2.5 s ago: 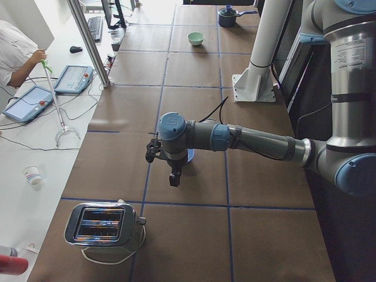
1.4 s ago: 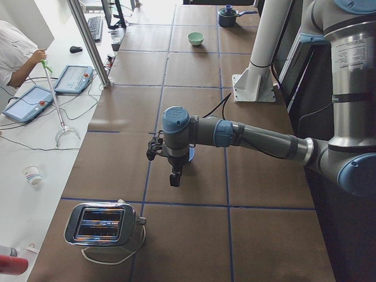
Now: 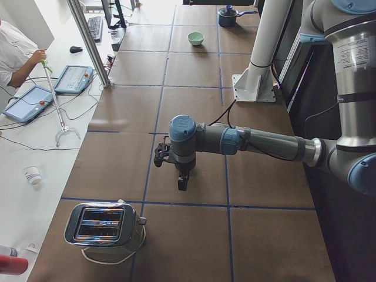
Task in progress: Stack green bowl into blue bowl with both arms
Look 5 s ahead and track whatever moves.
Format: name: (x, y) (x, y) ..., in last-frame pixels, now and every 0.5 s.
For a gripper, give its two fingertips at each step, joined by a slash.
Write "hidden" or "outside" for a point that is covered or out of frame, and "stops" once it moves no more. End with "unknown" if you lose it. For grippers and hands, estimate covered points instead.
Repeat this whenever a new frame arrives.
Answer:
blue bowl: hidden hidden (183, 155) hidden hidden hidden hidden (187, 82) stops
left gripper: (182, 190)/(183, 187) (181, 184)/(183, 180) (181, 173)/(182, 169) (179, 153)/(181, 150) (178, 133)/(179, 130) (183, 116)/(184, 113) (188, 100)/(189, 97) (193, 85)/(193, 82) (194, 86)/(194, 83) stops
right gripper: (191, 5)/(191, 4) (191, 6)/(191, 5) (191, 7)/(191, 6) (191, 7)/(191, 6) (191, 8)/(191, 6) (191, 8)/(191, 7) (191, 8)/(191, 7) (191, 9)/(191, 8) (190, 17)/(191, 15) (190, 25)/(190, 23) (190, 30)/(191, 29)

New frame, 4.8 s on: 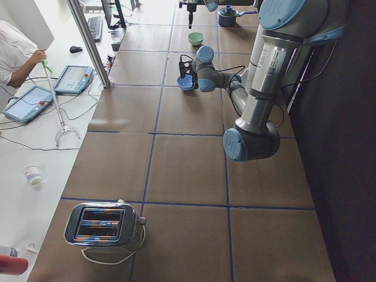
green bowl: (196, 39) (196, 39) (196, 40) (191, 47) (184, 57) (181, 66) (182, 73) (184, 76) (186, 80) stops
left gripper: (195, 89)/(195, 84) (195, 89)/(195, 84) (195, 89)/(195, 84) (195, 89)/(195, 85) (195, 90)/(196, 85) (196, 91)/(196, 87) (195, 92)/(196, 88) (194, 94)/(195, 90) (192, 95)/(194, 91) (181, 120)/(182, 117) (163, 160)/(165, 156)
right gripper: (190, 29)/(190, 27) (191, 32)/(192, 31) (193, 36)/(193, 34) (191, 44)/(192, 42) (187, 54)/(188, 53) (185, 64)/(187, 63) (186, 68)/(189, 67) (184, 57)/(188, 56) (183, 46)/(188, 45) (184, 32)/(188, 32) (187, 17)/(189, 16)

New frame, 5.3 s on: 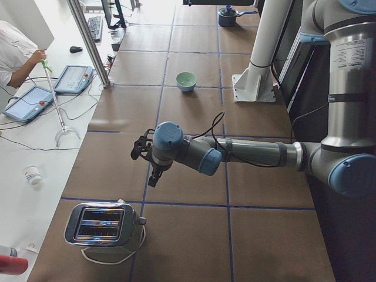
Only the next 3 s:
left gripper: (151, 187)/(153, 183) (159, 193)/(161, 189) (167, 199)/(169, 196) (171, 201)/(173, 197) stops

